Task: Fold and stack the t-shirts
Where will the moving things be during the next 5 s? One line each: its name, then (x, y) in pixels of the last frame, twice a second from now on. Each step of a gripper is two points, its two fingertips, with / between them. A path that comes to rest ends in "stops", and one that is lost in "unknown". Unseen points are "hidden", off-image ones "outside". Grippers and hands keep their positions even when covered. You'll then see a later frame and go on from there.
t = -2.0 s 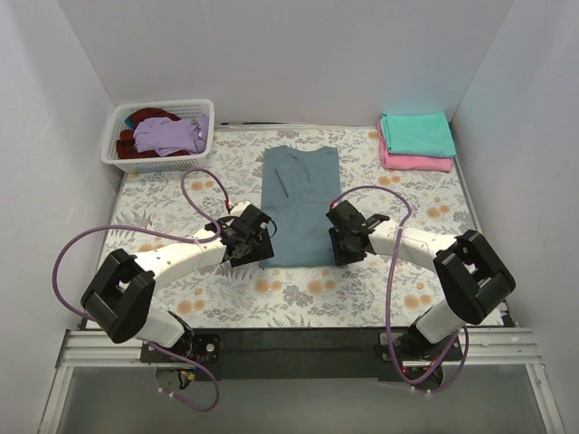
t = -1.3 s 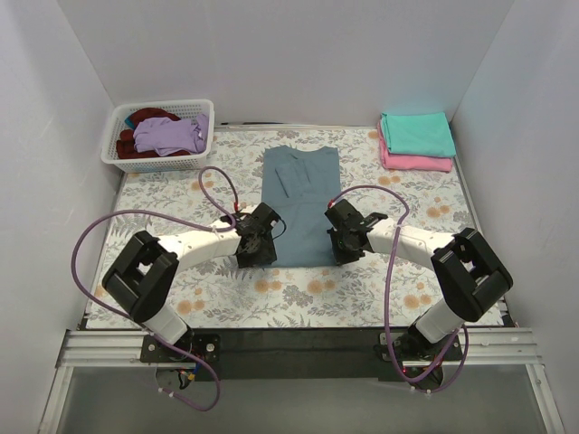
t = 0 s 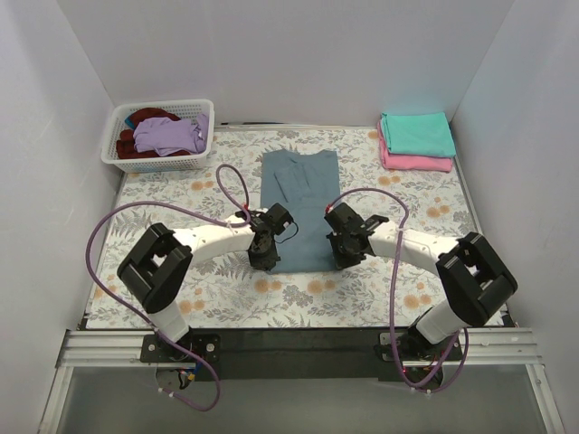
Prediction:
slate blue t-shirt: (299, 212) (296, 250) (296, 261) (296, 249) (295, 242) (293, 240) stops
robot's left gripper: (269, 267)/(270, 267) (262, 331)/(263, 331) (265, 294)/(265, 294) (263, 249)/(263, 249) (256, 226)/(256, 226) (252, 226)/(252, 226) (247, 225)/(253, 215) (260, 225)/(263, 218) (258, 209)/(259, 207) (256, 197)/(258, 187) (268, 255)/(269, 248)
robot's right gripper: (341, 267)/(341, 267) (346, 324)/(346, 324) (339, 280)/(339, 280) (339, 238)/(339, 238) (331, 214)/(331, 214) (325, 211)/(325, 211) (326, 207)/(334, 205) (305, 211)/(311, 209) (307, 204)/(312, 205) (316, 194)/(320, 197) (314, 248)/(317, 258)

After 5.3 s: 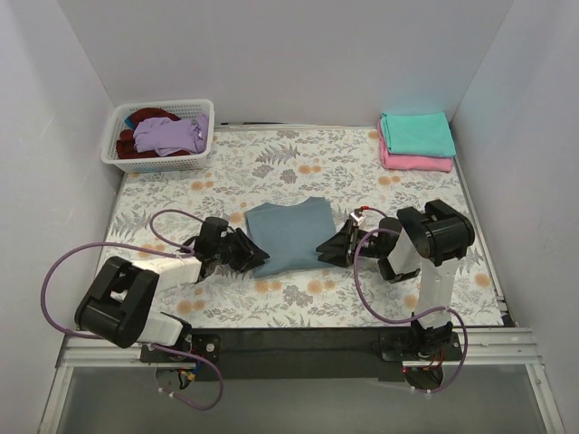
slate blue t-shirt: (291, 236) (292, 237) (291, 237) (291, 237) (291, 237) (291, 236) (290, 235) (289, 235) (285, 233) (281, 231) (280, 232)
robot's left gripper: (266, 258)/(267, 251) (252, 240)/(253, 230) (248, 243)/(249, 231) (257, 244)/(259, 236) (258, 210)/(258, 208) (250, 204)/(253, 195) (307, 236)/(323, 229) (331, 264)/(346, 266) (330, 259)/(334, 260) (326, 259)/(326, 259) (321, 259)/(321, 259)
robot's right gripper: (317, 248)/(320, 257) (288, 234)/(290, 235) (274, 249)/(278, 254) (284, 219)/(290, 222) (307, 205)/(314, 210) (324, 192)/(335, 195) (367, 213)/(394, 216) (379, 238)/(407, 246) (372, 246)/(398, 254) (361, 246)/(382, 255) (338, 242)/(351, 256)

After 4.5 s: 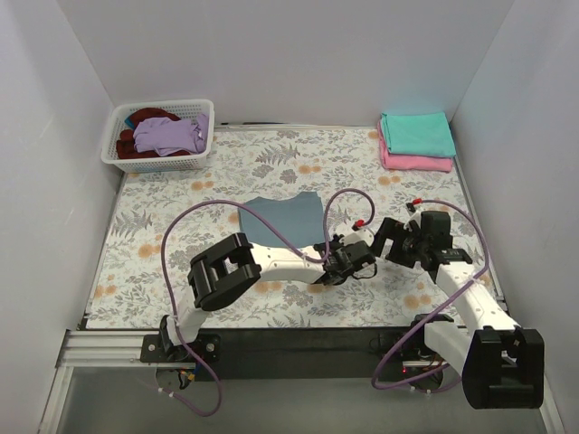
slate blue t-shirt: (281, 231) (280, 232) (280, 233) (283, 231) (294, 213) (311, 187) (343, 156) (363, 137) (370, 134) (389, 125) (407, 121)
robot's left gripper: (328, 258)/(328, 258) (321, 259)/(321, 259) (320, 257)/(320, 257) (320, 259)/(322, 259) (297, 233)/(321, 229) (218, 211)/(238, 191) (210, 224)/(229, 204) (210, 226)/(229, 206) (213, 229)/(231, 209) (214, 230)/(233, 211) (216, 232)/(234, 214)
robot's right gripper: (363, 248)/(386, 256) (341, 243)/(355, 257) (312, 233)/(324, 248) (312, 245)/(312, 245) (319, 224)/(320, 224) (346, 173)/(346, 173) (378, 137)/(379, 137) (395, 117)/(395, 117) (400, 115)/(401, 115) (420, 116)/(421, 116) (443, 116)/(443, 116)

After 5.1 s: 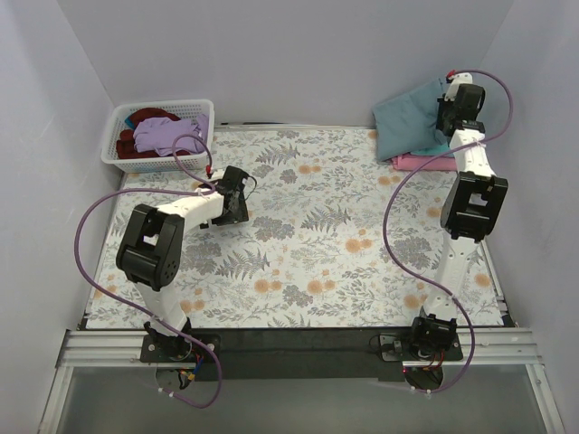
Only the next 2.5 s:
slate blue t-shirt: (411, 120) (417, 128) (419, 131) stops
robot's left gripper: (216, 232)/(234, 214) (217, 231)/(235, 213) (217, 231)/(236, 213) (211, 206)/(227, 181) (182, 219)/(190, 192) (198, 232)/(205, 208)
robot's right gripper: (445, 116)/(445, 116) (456, 117)/(466, 118) (447, 113)/(470, 115) (436, 117)/(472, 121) (442, 194)/(486, 195) (426, 217)/(466, 218)

